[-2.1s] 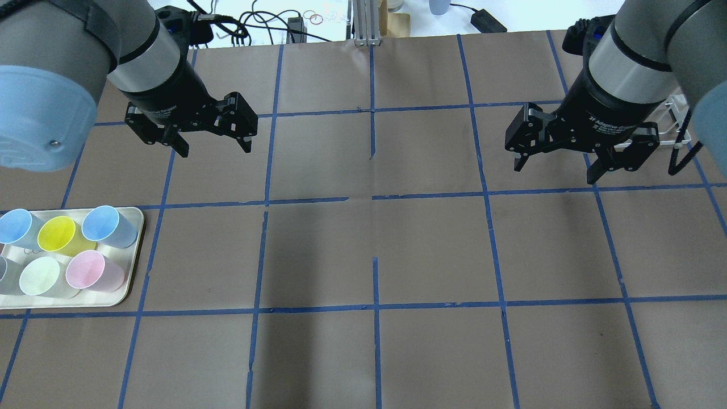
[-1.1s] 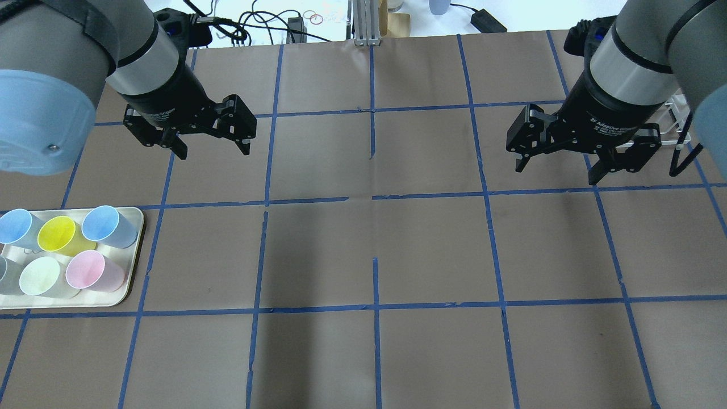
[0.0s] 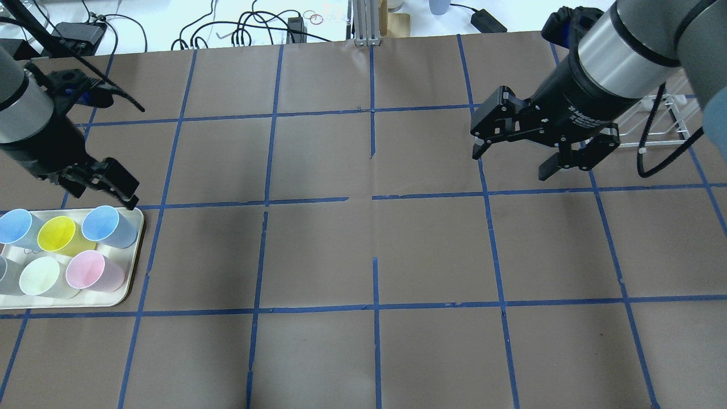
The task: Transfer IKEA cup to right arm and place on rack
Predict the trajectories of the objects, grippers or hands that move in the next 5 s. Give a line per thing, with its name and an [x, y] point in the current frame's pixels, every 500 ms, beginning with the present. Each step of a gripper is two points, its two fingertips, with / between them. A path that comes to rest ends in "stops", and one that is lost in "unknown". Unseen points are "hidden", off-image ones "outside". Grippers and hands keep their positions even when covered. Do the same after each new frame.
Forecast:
pink plastic cup: [95, 272] [95, 272] [95, 272] [95, 272] [95, 272] [95, 272] [96, 272] [98, 273] [98, 271] [90, 261] [128, 240]
robot's left gripper: [84, 193]/[134, 204] [42, 230]/[82, 243] [53, 236]/[87, 251] [65, 245]/[95, 258] [66, 251]/[94, 263] [72, 255]/[96, 265] [72, 260]/[95, 269] [80, 265]/[91, 269] [84, 266]/[85, 266] [73, 255]/[74, 256] [104, 241]/[106, 241]
robot's right gripper: [478, 154]/[538, 174] [418, 91]/[460, 131] [409, 46]/[428, 101] [405, 41]/[417, 96] [406, 43]/[409, 103] [404, 54]/[406, 117] [390, 46]/[391, 108] [391, 37]/[389, 102] stops

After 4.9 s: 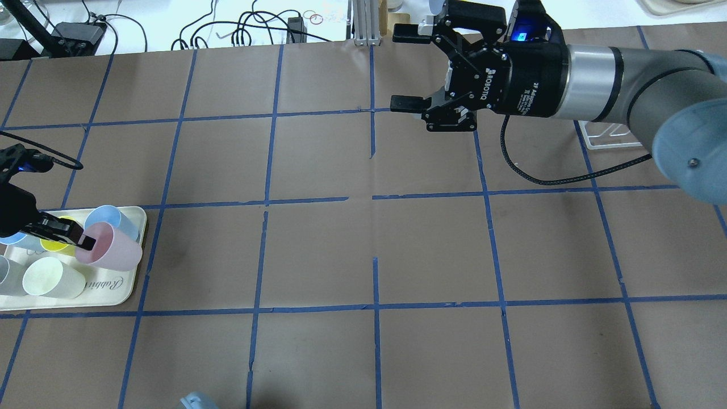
pink plastic cup: [109, 248] [198, 212] [276, 153] [328, 96] [347, 81] [356, 75] [356, 75] [356, 76] [355, 76] [351, 76] [362, 63]
robot's left gripper: [92, 244]/[93, 244] [181, 216]/[182, 215] [263, 163]/[264, 162] [319, 107]/[319, 105] [343, 93]/[342, 92] [345, 96]/[345, 94] [345, 97]/[345, 96] [345, 98]/[345, 97] [345, 98]/[345, 97] [345, 99]/[345, 97] [343, 115]/[336, 76]
robot's right gripper: [393, 37]/[391, 101] [394, 35]/[392, 100] [400, 32]/[396, 96] [411, 32]/[406, 94] [410, 31]/[405, 94] [408, 22]/[402, 91] [385, 33]/[383, 103] [377, 39]/[376, 104] [371, 48]/[371, 98] [369, 48]/[370, 98] [376, 41]/[375, 91]

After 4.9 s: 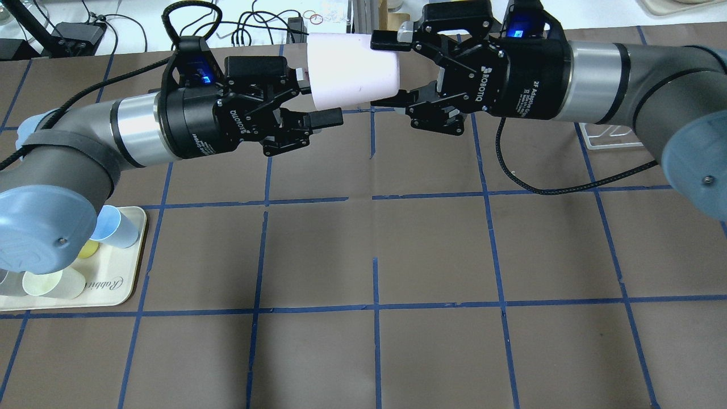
pink plastic cup: [352, 70] [397, 37] [458, 65] [522, 112] [577, 143] [613, 129] [650, 115] [666, 107] [662, 105] [654, 110] [646, 117]
robot's left gripper: [345, 111]/[339, 81] [338, 119]/[330, 71] [328, 149]/[338, 117] [281, 163]/[314, 144] [209, 157]/[259, 148] [167, 157]/[224, 155] [167, 149]/[224, 149] [167, 136]/[223, 135] [166, 132]/[222, 129] stops
robot's right gripper: [372, 43]/[372, 94] [417, 11]/[412, 64] [478, 22]/[475, 70] [523, 96]/[542, 125] [586, 139]/[620, 148] [627, 127]/[663, 124] [654, 103]/[689, 97] [660, 98]/[693, 91] [656, 99]/[688, 91] [649, 103]/[680, 95] [641, 109]/[671, 102]

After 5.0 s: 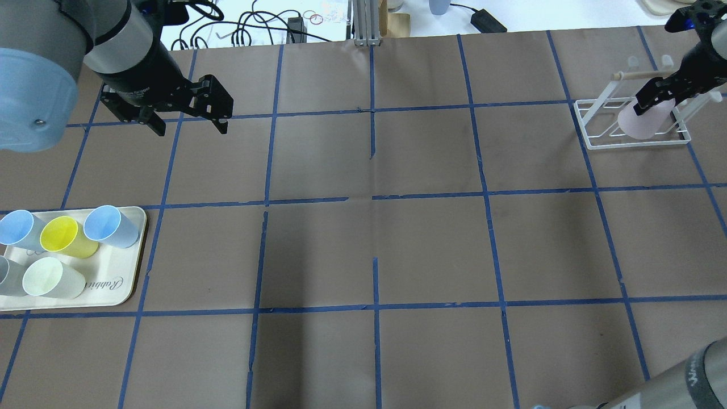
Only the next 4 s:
robot's right gripper: [641, 109]/[670, 103] [636, 114]/[664, 108] [634, 115]/[664, 109] [635, 110]/[676, 101] [645, 110]/[692, 105] [617, 111]/[672, 116] [541, 116]/[598, 123] [500, 137]/[559, 145] [503, 146]/[565, 154]

